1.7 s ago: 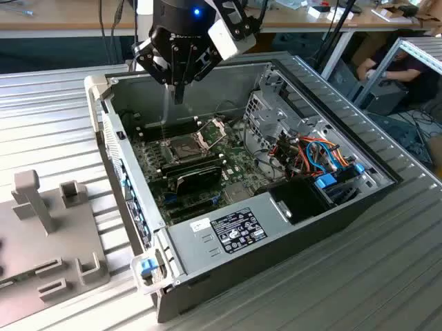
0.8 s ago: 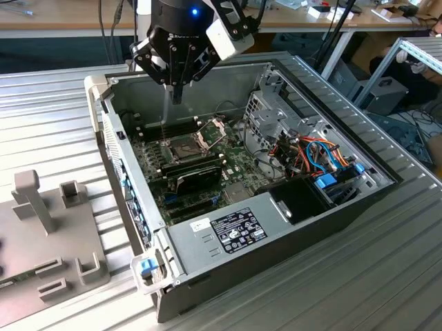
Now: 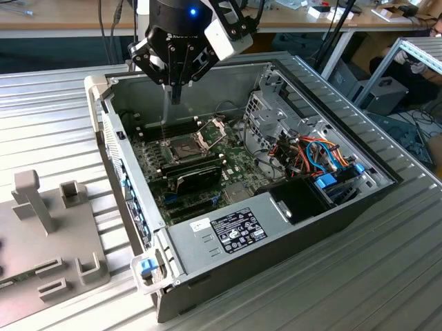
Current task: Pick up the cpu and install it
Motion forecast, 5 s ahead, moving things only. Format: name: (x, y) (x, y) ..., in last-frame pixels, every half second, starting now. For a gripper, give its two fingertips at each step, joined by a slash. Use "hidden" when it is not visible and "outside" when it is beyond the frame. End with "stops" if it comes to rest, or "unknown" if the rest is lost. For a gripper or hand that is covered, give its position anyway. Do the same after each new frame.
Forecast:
gripper: (174, 101)/(174, 101) (173, 101)/(172, 101) (171, 101)/(171, 101) (169, 101)/(169, 101) (169, 101)/(169, 101) (169, 101)/(169, 101) (167, 102)/(166, 102) (162, 103)/(162, 103) (162, 103)/(161, 103) (161, 103)/(160, 103) (158, 103)/(157, 103)

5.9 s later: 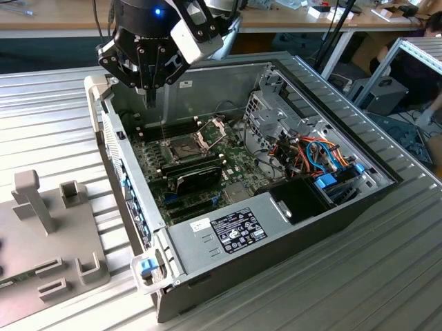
gripper: (151, 105)/(151, 105) (150, 105)/(149, 105) (149, 105)/(148, 105) (146, 105)/(146, 105) (143, 106)/(142, 106) (140, 106)/(139, 106) (139, 106)/(139, 107) (139, 107)/(138, 107) (136, 107)/(136, 107) (131, 108)/(131, 108) (130, 108)/(130, 108)

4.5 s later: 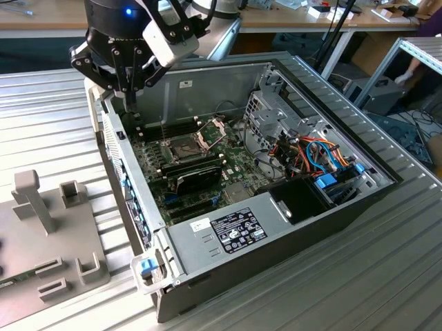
gripper: (131, 108)/(131, 108) (130, 108)/(130, 108) (130, 108)/(130, 108) (129, 108)/(128, 108) (125, 109)/(125, 109) (119, 110)/(118, 110) (115, 111)/(114, 111) (114, 111)/(113, 111) stops

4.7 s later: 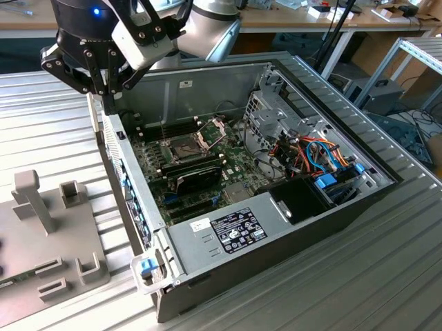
gripper: (111, 111)/(110, 111) (110, 112)/(109, 112) (109, 112)/(109, 112) (107, 112)/(107, 112) (107, 112)/(107, 112) (106, 112)/(105, 112) (104, 112)/(104, 113) (103, 113)/(102, 113) (100, 113)/(100, 113) stops

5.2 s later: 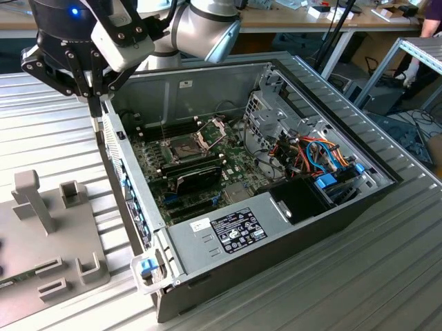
gripper: (98, 114)/(97, 114) (95, 114)/(95, 114) (95, 114)/(95, 114) (95, 114)/(94, 114) (93, 114)/(93, 114) (89, 115)/(89, 115) (84, 116)/(84, 116) (79, 117)/(79, 117) (74, 118)/(73, 118) (70, 118)/(69, 118) (70, 118)/(69, 118)

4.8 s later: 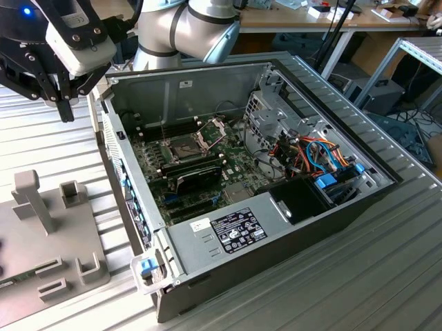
gripper: (70, 118)/(69, 118) (70, 118)/(69, 118) (68, 119)/(67, 119) (63, 120)/(62, 120) (57, 121)/(57, 121) (57, 121)/(56, 121) (56, 121)/(56, 121) (55, 121)/(55, 121) (55, 121)/(54, 121) (53, 121)/(52, 121) (48, 122)/(48, 122)

